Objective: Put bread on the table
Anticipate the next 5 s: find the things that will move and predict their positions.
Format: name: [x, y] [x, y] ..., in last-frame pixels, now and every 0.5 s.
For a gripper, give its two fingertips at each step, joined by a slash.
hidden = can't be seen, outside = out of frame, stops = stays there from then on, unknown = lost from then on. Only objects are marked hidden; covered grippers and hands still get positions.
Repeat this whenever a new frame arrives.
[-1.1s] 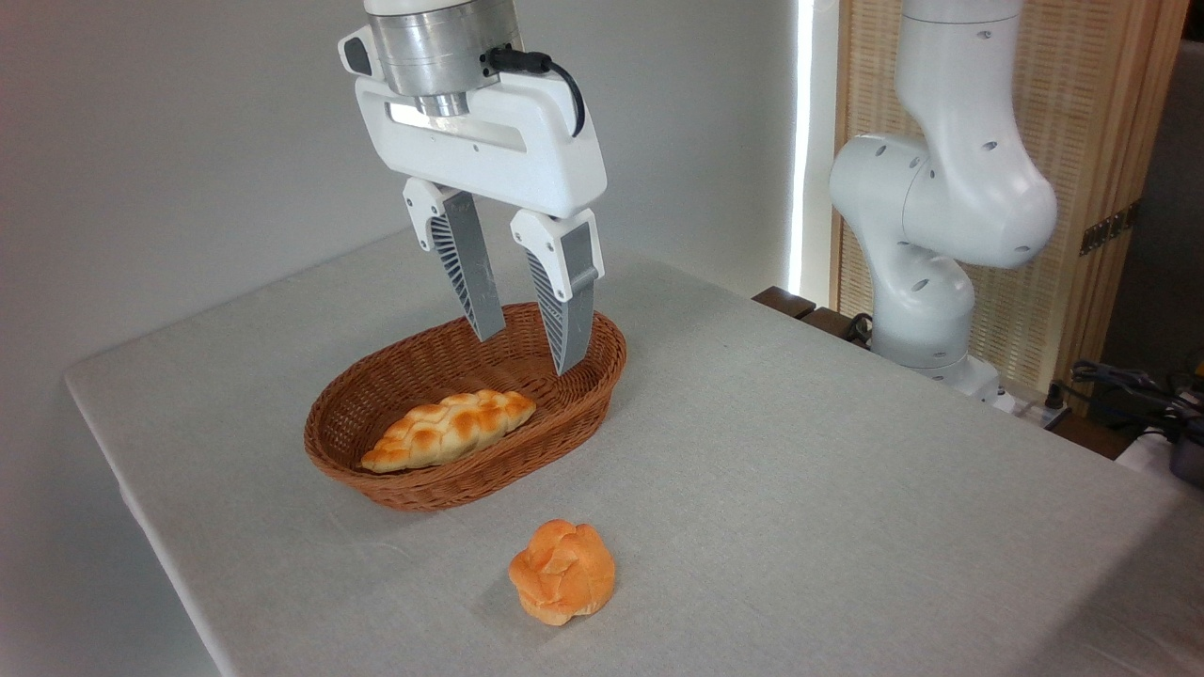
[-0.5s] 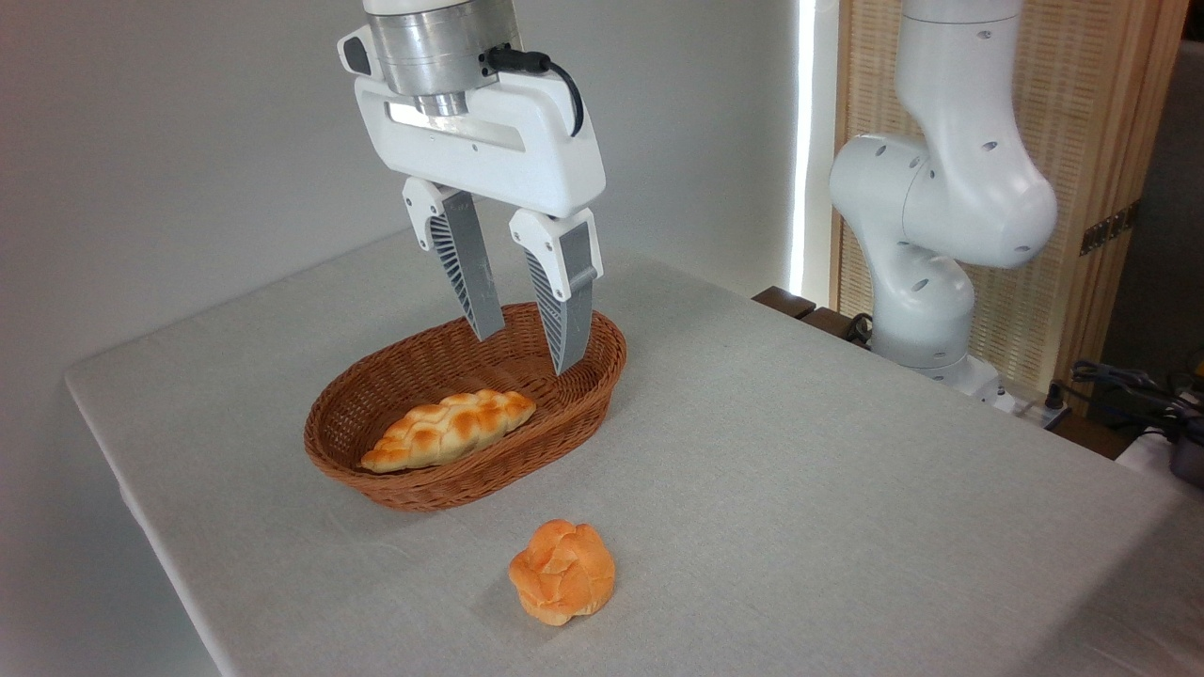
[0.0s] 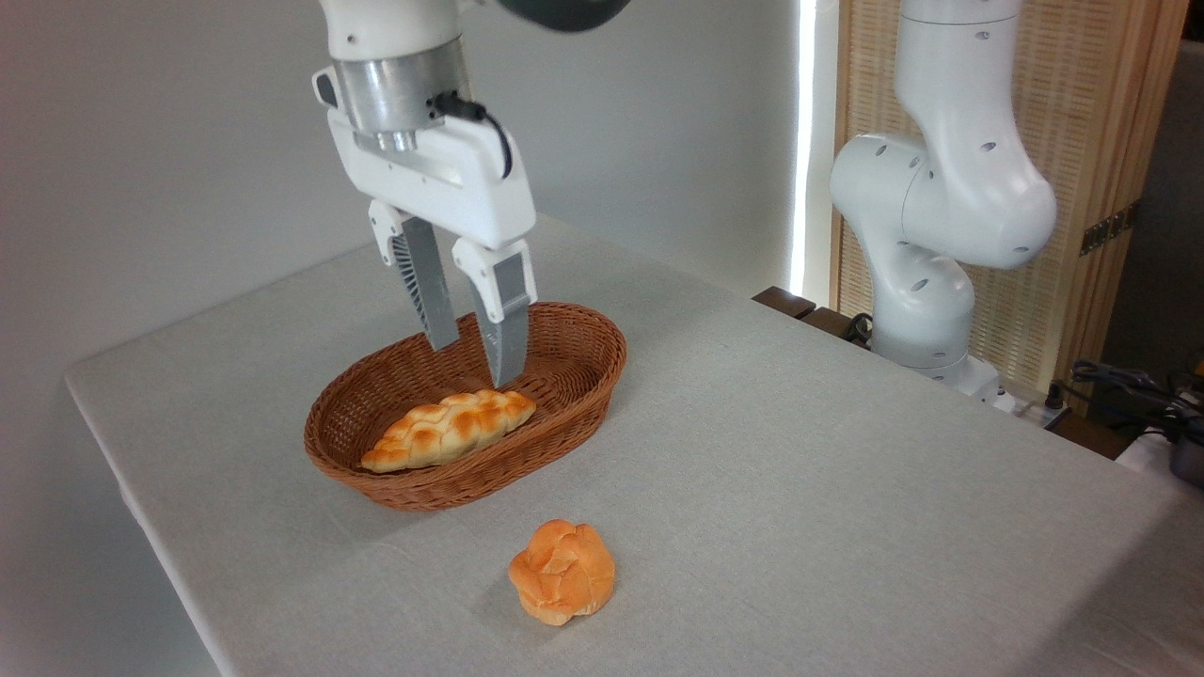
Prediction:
long braided bread: [448, 431] [448, 431] [446, 429] [448, 431] [461, 425] [504, 421] [547, 417] [642, 446] [694, 474] [717, 512] [717, 512]
robot gripper: [444, 344]/[508, 384] [431, 389]/[478, 425] [446, 414]/[485, 451] [453, 425]/[474, 444] [457, 406]/[474, 419] [500, 401]/[516, 413] [542, 397]/[559, 407] [632, 429]/[649, 440] [669, 447]/[694, 463] [614, 423]/[673, 459] [551, 386]/[614, 425]

